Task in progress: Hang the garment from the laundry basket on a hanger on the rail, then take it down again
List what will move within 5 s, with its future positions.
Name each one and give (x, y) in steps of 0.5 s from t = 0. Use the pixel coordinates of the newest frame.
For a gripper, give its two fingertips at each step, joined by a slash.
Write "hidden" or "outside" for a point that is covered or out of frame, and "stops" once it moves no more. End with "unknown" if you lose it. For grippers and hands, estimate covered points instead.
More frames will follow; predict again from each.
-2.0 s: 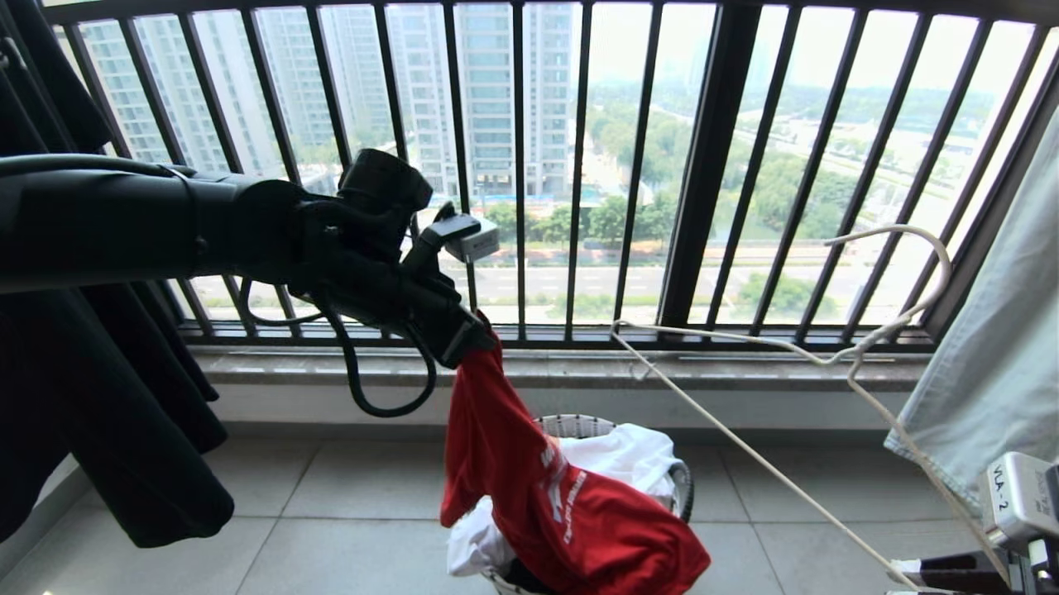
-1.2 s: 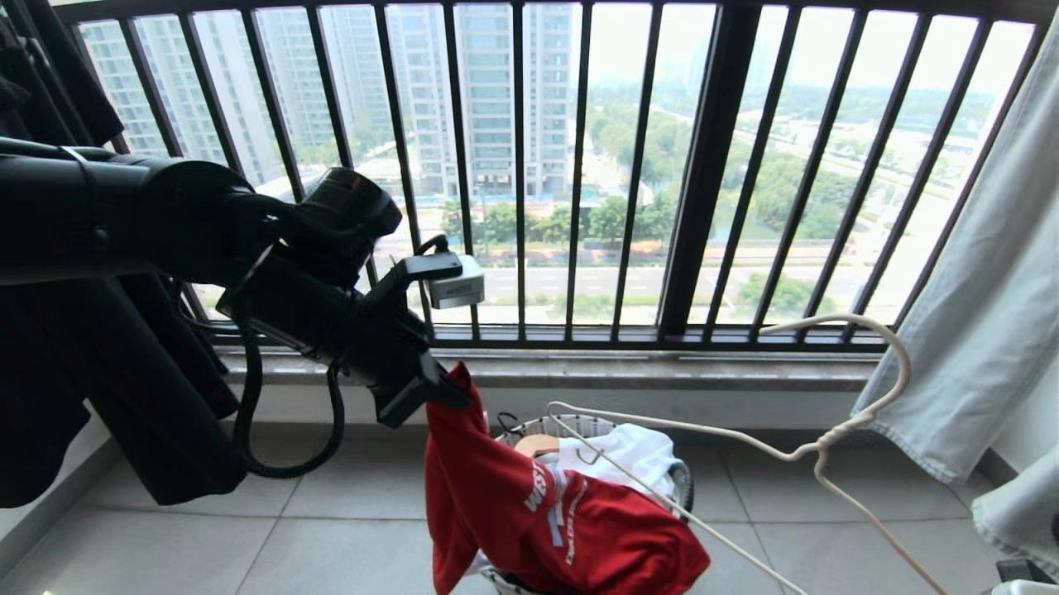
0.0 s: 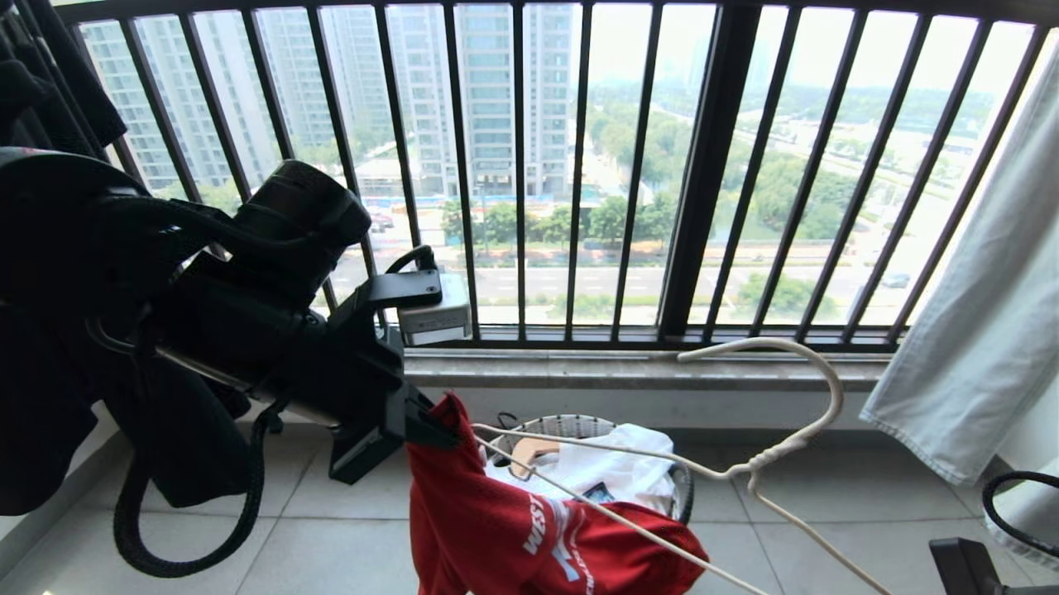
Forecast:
red printed T-shirt: (529, 529) (528, 529) (526, 529) (524, 525) (522, 520) (518, 506) (521, 481) (538, 458) (548, 436) (554, 428) (554, 424)
cream wire hanger: (703, 504) (715, 530) (727, 555) (713, 539) (696, 516) (690, 521) (688, 521) (699, 466) (741, 450) (781, 446) (786, 418)
robot's left gripper: (458, 433)/(459, 437) (453, 437)/(454, 441) (464, 414)/(465, 418) (463, 408)/(464, 412) (466, 393)/(467, 397) (476, 369)/(478, 373) (515, 317)/(517, 320) (561, 258)/(564, 260) (559, 220)/(562, 222) (558, 177)/(562, 179) (554, 183)/(557, 184)
robot's right gripper: outside outside outside outside outside outside outside (778, 562)/(776, 545) (834, 581)/(833, 562) (901, 569)/(902, 550) (886, 520)/(888, 502)

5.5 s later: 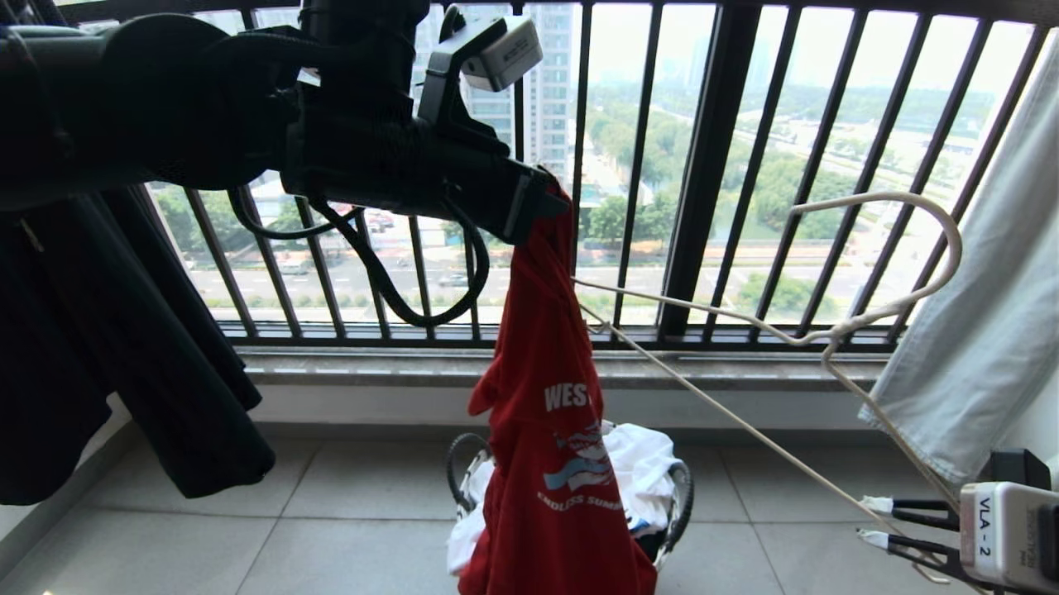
red printed T-shirt: (554, 421) (549, 434) (546, 436) (548, 443) (544, 455) (531, 459) (512, 450) (495, 455) (464, 485) (452, 499) (454, 485)
cream wire hanger: (791, 392) (776, 396) (768, 395) (759, 386) (726, 415) (694, 418) (680, 425) (665, 495) (610, 543) (570, 551) (580, 516)
robot's left gripper: (564, 199)/(567, 200) (541, 224)/(544, 226) (544, 234)/(547, 236) (557, 247)/(560, 249) (582, 267)/(585, 269) (614, 305)/(617, 307) (610, 288)/(613, 290) (596, 286)/(598, 288) (606, 347)/(608, 349) (614, 387)/(616, 390) (584, 371)/(586, 374)
robot's right gripper: (862, 528)/(863, 510) (863, 534)/(864, 516) (853, 536)/(853, 518) (841, 522)/(841, 504) (818, 555)/(816, 537) (791, 562)/(788, 544) (756, 563)/(754, 545) outside outside outside outside

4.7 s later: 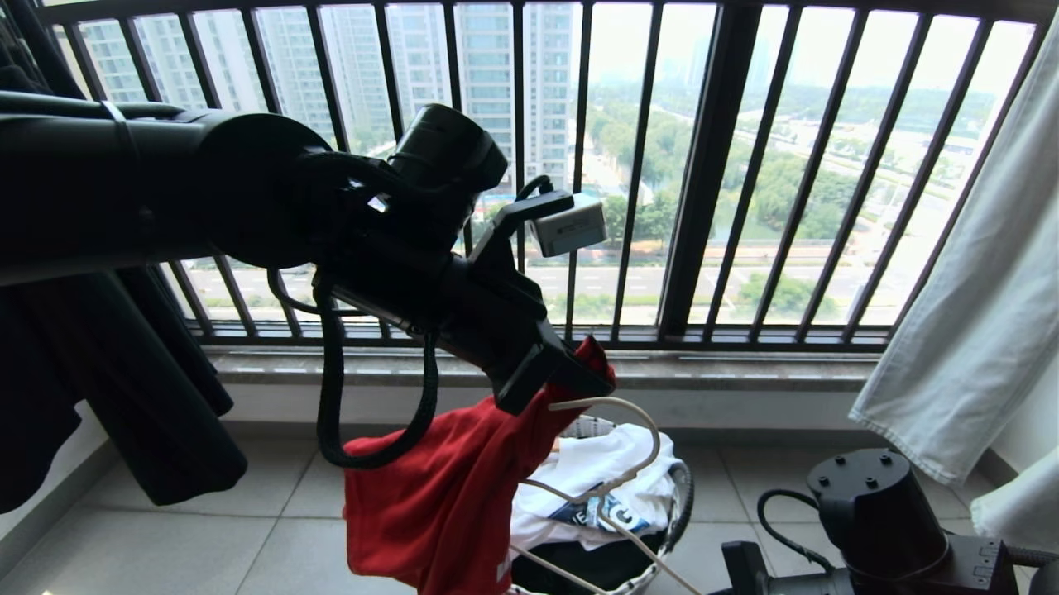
red printed T-shirt: (453, 496) (454, 475) (456, 454) (452, 440) (452, 425) (444, 411) (435, 397) (440, 406) (445, 414) (456, 418) (463, 416)
cream wire hanger: (563, 542) (596, 493) (619, 417) (640, 382) (655, 381) (665, 412) (675, 443) (664, 445) (652, 444) (642, 429) (641, 422)
robot's left gripper: (613, 384)/(615, 387) (536, 362)/(538, 366) (486, 352)/(488, 357) (453, 323)/(455, 328) (415, 272)/(417, 276) (407, 220)/(410, 224) (403, 192)/(406, 195) (417, 211)/(420, 214) (425, 224)/(427, 228) (454, 232)/(456, 235) (437, 223)/(439, 226)
robot's right gripper: outside outside (681, 531)/(682, 515) (705, 493)/(707, 479) (712, 490)/(714, 476) (727, 525)/(728, 510) (737, 557)/(738, 541) (725, 567)/(725, 550) (713, 570)/(712, 552) (691, 542)/(691, 525) (709, 530)/(710, 514)

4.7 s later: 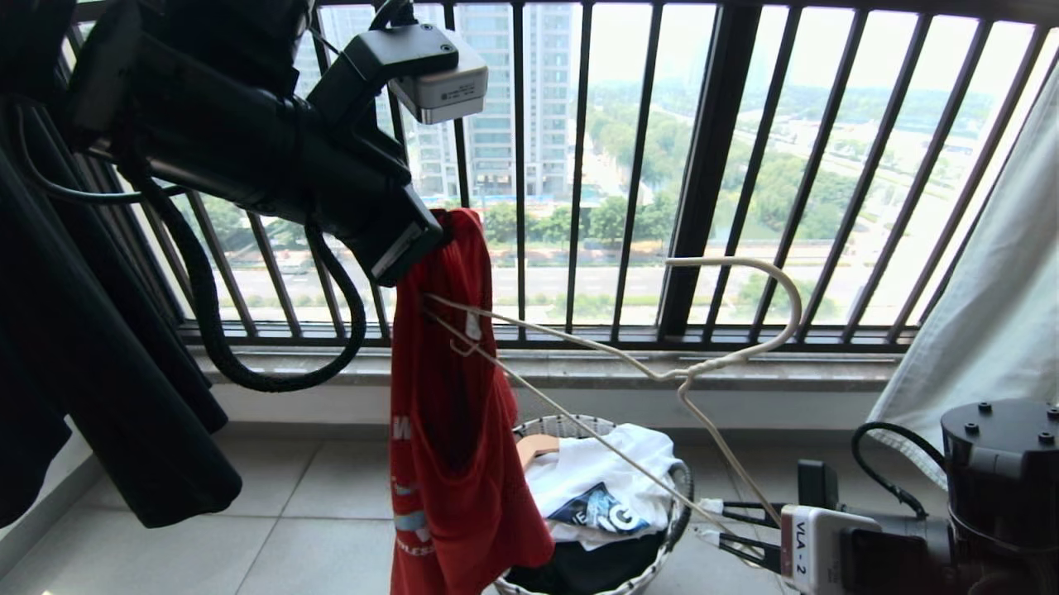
red printed T-shirt: (462, 420) (460, 412) (475, 416) (502, 423) (530, 420) (531, 409) (520, 404) (528, 410) (551, 418) (559, 418) (565, 399)
cream wire hanger: (637, 421) (636, 413) (625, 410) (622, 413) (657, 416) (693, 422) (696, 411) (686, 392) (684, 387) (677, 378) (677, 347)
robot's left gripper: (446, 227)/(449, 230) (436, 220)/(438, 223) (472, 227)/(475, 230) (551, 263)/(555, 266) (536, 237)/(540, 239) (508, 199)/(512, 200) (507, 196)/(512, 197) (590, 256)/(596, 257) (638, 297)/(645, 298) (646, 282)/(653, 282) (613, 301)/(620, 301)
robot's right gripper: (700, 529)/(701, 512) (706, 520)/(707, 504) (681, 531)/(681, 515) (692, 501)/(694, 486) (725, 513)/(727, 498) (750, 523)/(752, 508) (752, 511)/(754, 496) (741, 486)/(744, 472) (740, 478)/(744, 464) (713, 485)/(719, 470) (715, 454)/(723, 440)

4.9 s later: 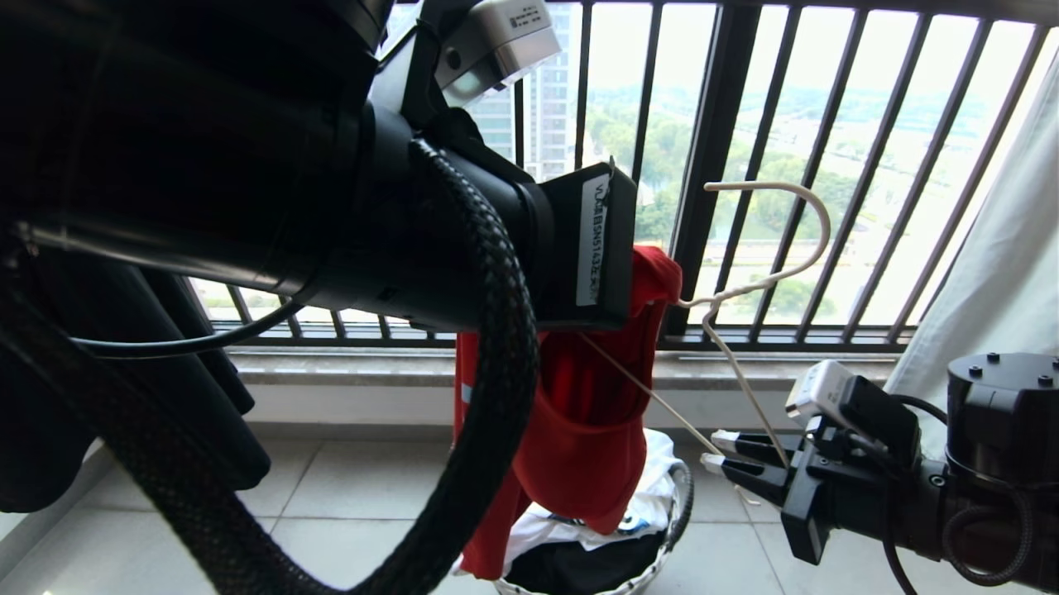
red printed T-shirt: (563, 407) (570, 376) (578, 346) (583, 332) (570, 401) (538, 340) (502, 359) (505, 392) (492, 414) (497, 420) (502, 419)
cream wire hanger: (675, 352) (682, 333) (689, 313) (689, 306) (660, 378) (669, 389) (658, 380) (645, 392) (642, 411) (639, 393) (641, 380)
robot's left gripper: (631, 306)/(638, 306) (572, 360)/(579, 360) (649, 417)/(657, 419) (662, 431)/(670, 433) (553, 279)/(558, 279) (481, 61)/(486, 59) (445, 85)/(449, 84) (491, 162)/(496, 161) (492, 183)/(497, 182) (498, 205)/(502, 204) (508, 224)/(512, 223)
robot's right gripper: (710, 458)/(718, 444) (721, 430)/(730, 416) (704, 406)/(714, 394) (700, 416)/(710, 404) (706, 455)/(713, 441) (719, 491)/(725, 475) (729, 479)/(736, 463) (725, 458)/(731, 446) (727, 449)/(730, 445) (724, 428)/(727, 424) (730, 406)/(733, 402)

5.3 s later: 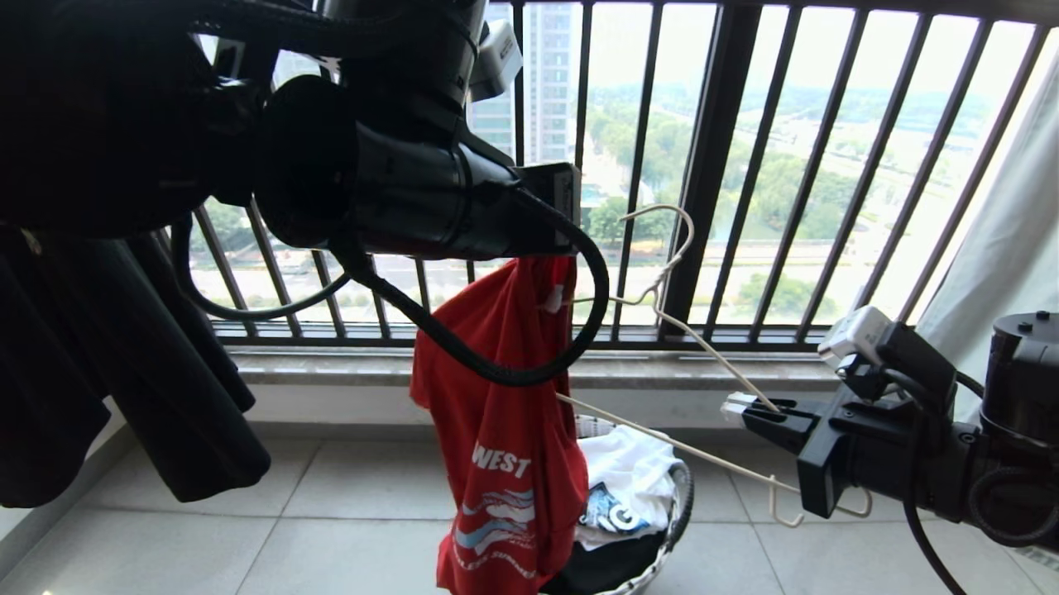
red printed T-shirt: (505, 418) (524, 422) (535, 420) (531, 425) (529, 434) (530, 443) (538, 442) (539, 440) (547, 466) (555, 487) (553, 486)
cream wire hanger: (642, 374) (639, 370) (633, 363) (629, 379) (623, 401) (617, 421) (626, 414) (619, 416) (626, 424) stops
robot's left gripper: (554, 225)/(559, 224) (640, 248)/(646, 247) (682, 290)/(690, 290) (630, 253)/(636, 253) (671, 304)/(678, 305) (668, 299)/(674, 302) (646, 260)/(650, 263) (674, 286)/(679, 291) (681, 378)/(684, 386) (694, 379)/(697, 387) (686, 370)/(689, 378)
robot's right gripper: (727, 410)/(730, 406) (725, 406)/(728, 402) (727, 396)/(730, 393) (717, 431)/(719, 427) (720, 441)/(722, 436) (716, 468)/(718, 463) (715, 463)/(717, 458) (711, 452)/(713, 447) (725, 462)/(727, 456) (733, 458)/(735, 452) (735, 456)/(737, 450)

